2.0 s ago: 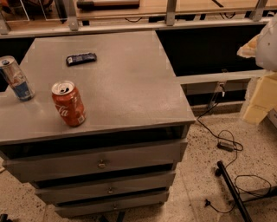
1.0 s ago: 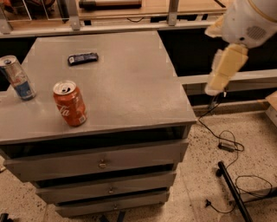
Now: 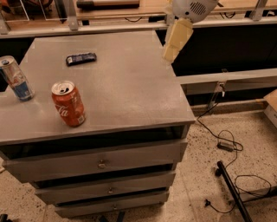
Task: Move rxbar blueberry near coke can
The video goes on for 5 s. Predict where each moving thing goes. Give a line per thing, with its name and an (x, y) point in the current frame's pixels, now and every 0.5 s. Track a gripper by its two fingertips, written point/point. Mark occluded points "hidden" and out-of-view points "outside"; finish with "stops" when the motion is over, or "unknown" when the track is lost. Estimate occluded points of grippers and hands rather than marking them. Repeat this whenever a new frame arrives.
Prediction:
robot gripper with yellow fingers: (165, 64)/(164, 11) (136, 49)/(141, 8) (106, 34)/(118, 6) (80, 33)/(92, 8) (61, 44)/(76, 21) (65, 51)/(80, 29) (69, 59)/(83, 37) (72, 67)/(86, 45) (73, 69)/(86, 46) (76, 72)/(88, 48) (75, 72)/(87, 47)

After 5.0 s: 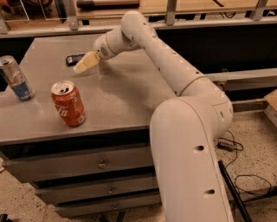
dark blue rxbar blueberry: (81, 59) (81, 59) (81, 59) (75, 62) (73, 62) stops
robot gripper with yellow fingers: (75, 72)/(87, 47) (72, 71)/(85, 47) (69, 70)/(83, 47) (70, 66)/(76, 54) (70, 64)/(74, 56) stops

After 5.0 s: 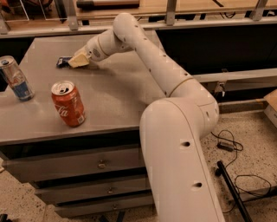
dark blue rxbar blueberry: (72, 62) (60, 44) (56, 39) (67, 42) (84, 54) (93, 71) (107, 69) (115, 81) (111, 91) (108, 100) (106, 102)
robot gripper with yellow fingers: (69, 64)/(73, 56) (57, 47)/(61, 37) (53, 42)/(57, 31) (64, 45)/(71, 34) (81, 57)/(90, 46) (89, 74)/(97, 62) (103, 72)/(111, 60) (112, 85)/(118, 72) (108, 95)/(114, 82) (105, 104)/(111, 90) (104, 106)/(110, 92)

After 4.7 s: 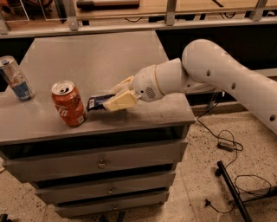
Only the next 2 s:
robot gripper with yellow fingers: (104, 105)/(110, 92) (103, 106)/(110, 92) (102, 110)/(113, 86) (106, 113)/(121, 78) (119, 108)/(135, 71)

